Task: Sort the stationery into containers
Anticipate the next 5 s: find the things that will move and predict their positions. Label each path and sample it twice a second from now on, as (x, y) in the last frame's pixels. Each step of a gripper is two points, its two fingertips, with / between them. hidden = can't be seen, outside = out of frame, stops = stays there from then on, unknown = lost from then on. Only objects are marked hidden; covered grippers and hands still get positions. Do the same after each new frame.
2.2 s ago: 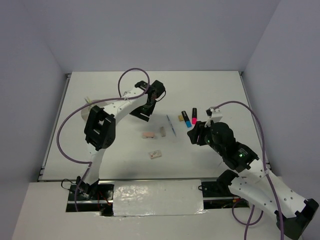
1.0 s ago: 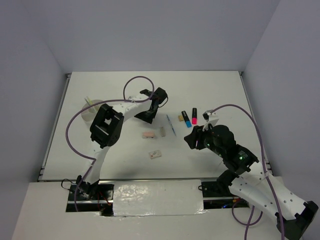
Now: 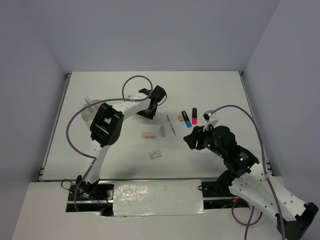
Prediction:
robot's left gripper: (149, 117)/(151, 111) (151, 114)/(153, 108) (155, 108)/(156, 107) (160, 103)/(161, 102) (161, 109)/(162, 109) (157, 103)/(157, 103) (149, 104)/(155, 103) (130, 99)/(138, 97) (139, 102)/(147, 102) (143, 107)/(150, 108) (146, 112)/(153, 113)

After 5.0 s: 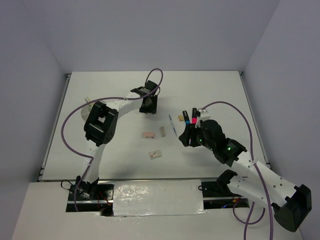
blue pen: (173, 125) (173, 125) (173, 125) (173, 125) (173, 125) (173, 125) (170, 130) (164, 137) (158, 145) (151, 143) (146, 139)
clear pen cap: (149, 113) (149, 113) (149, 113) (147, 116) hidden hidden hidden hidden (131, 107) (132, 108) (132, 109)
robot's left gripper: (145, 112)/(153, 113) (145, 112)/(152, 113) (145, 113)/(150, 113) (145, 115)/(146, 116) (144, 109)/(146, 109) (125, 100)/(126, 100) (106, 119)/(107, 119) (116, 118)/(117, 118) (130, 104)/(130, 104) stops
robot's right gripper: (179, 137)/(188, 136) (179, 137)/(188, 136) (179, 138)/(187, 136) (178, 137)/(186, 136) (174, 135)/(183, 133) (171, 123)/(178, 121) (171, 126)/(174, 125) (177, 121)/(177, 121) (161, 145)/(161, 145) (147, 140)/(147, 140) (141, 137)/(141, 137)

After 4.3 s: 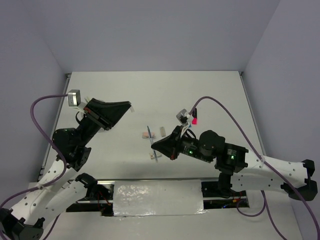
blue pen: (153, 144) (148, 140) (143, 137) (141, 134) (140, 131) (138, 128) (135, 123) (131, 120) (131, 124) (131, 128) (131, 129)
clear pen cap: (131, 108) (132, 109) (133, 110) (133, 111) (132, 111) (131, 111) (128, 107) (125, 104) (125, 107) (127, 112) hidden
robot's left gripper: (129, 103)/(129, 103) (131, 106)/(131, 106) (131, 105)/(131, 105) (131, 105)/(131, 106) (131, 106)/(131, 106) (130, 106)/(130, 107) (128, 104)/(128, 104) (133, 106)/(136, 110) (139, 113)/(139, 114) (136, 111)/(137, 121) (131, 104)/(132, 109)
robot's right gripper: (152, 144)/(152, 144) (143, 136)/(143, 136) (141, 137)/(141, 137) (141, 134)/(141, 134) (140, 132)/(140, 132) (138, 129)/(138, 129) (135, 124)/(135, 124) (131, 122)/(131, 122) (125, 128)/(129, 123) (123, 131)/(124, 130) (123, 132)/(124, 130)

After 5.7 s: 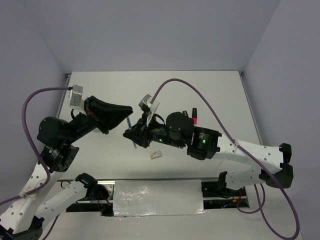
blue pen: (131, 129) (129, 127) (126, 123) (126, 125) (127, 127) hidden hidden hidden hidden hidden hidden
robot's left gripper: (133, 109)/(133, 110) (128, 108)/(128, 109) (122, 109)/(126, 114) (124, 111)/(129, 117) (131, 114)/(132, 115) (102, 93)/(104, 92) (82, 89)/(84, 88) (78, 90)/(79, 89) (79, 97)/(85, 92) (80, 91)/(95, 81) (103, 112)/(119, 111)
robot's right gripper: (124, 132)/(124, 131) (122, 129)/(123, 127) (116, 124)/(117, 123) (119, 126)/(120, 125) (121, 132)/(123, 128) (152, 133)/(166, 123) (166, 140)/(178, 130) (167, 144)/(178, 133) (167, 146)/(178, 134) (160, 148)/(171, 137) (147, 142)/(154, 130)

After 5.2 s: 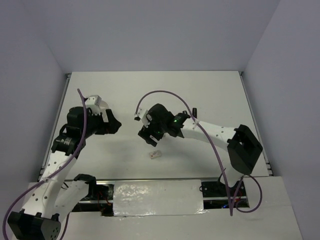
pink mini stapler: hidden (149, 136) (148, 135) (145, 132) (137, 120) (127, 111) (116, 105) (105, 98) stops
robot's left gripper: (105, 123)/(120, 123) (105, 122)/(120, 123) (106, 122)/(121, 124) (110, 123)/(124, 124) (115, 123)/(126, 121) (73, 125)/(91, 117) (70, 126)/(89, 119) stops
robot's right gripper: (147, 142)/(154, 130) (151, 141)/(155, 129) (151, 137)/(152, 132) (150, 137)/(152, 133) (138, 124)/(141, 121) (119, 108)/(122, 108) (107, 96)/(111, 96) (106, 103)/(109, 102) (101, 99)/(104, 98) (102, 102)/(106, 101) (103, 106)/(107, 105)

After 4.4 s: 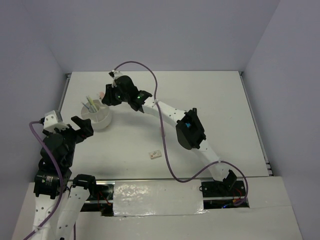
clear pen cap: (83, 104) (85, 101) (87, 98) (88, 98) (89, 97) stops
pink mini stapler: (103, 97) (103, 99) (104, 101) (105, 102) (105, 103) (106, 103) (106, 100) (113, 101) (112, 104) (107, 105) (104, 106)
robot's left gripper: (71, 125)/(88, 119) (71, 125)/(89, 119) (71, 125)/(89, 119) (71, 125)/(89, 119) (71, 125)/(89, 119) (71, 125)/(89, 119) (72, 125)/(90, 119) (71, 125)/(89, 119) (65, 128)/(84, 120) (64, 130)/(82, 121) (63, 130)/(81, 121)
robot's right gripper: (102, 102)/(106, 101) (103, 106)/(107, 105) (103, 105)/(106, 104) (104, 106)/(108, 105) (105, 107)/(109, 106) (105, 107)/(109, 106) (107, 104)/(110, 103) (111, 105)/(115, 106) (109, 106)/(113, 108) (105, 110)/(108, 112) (103, 110)/(106, 112)

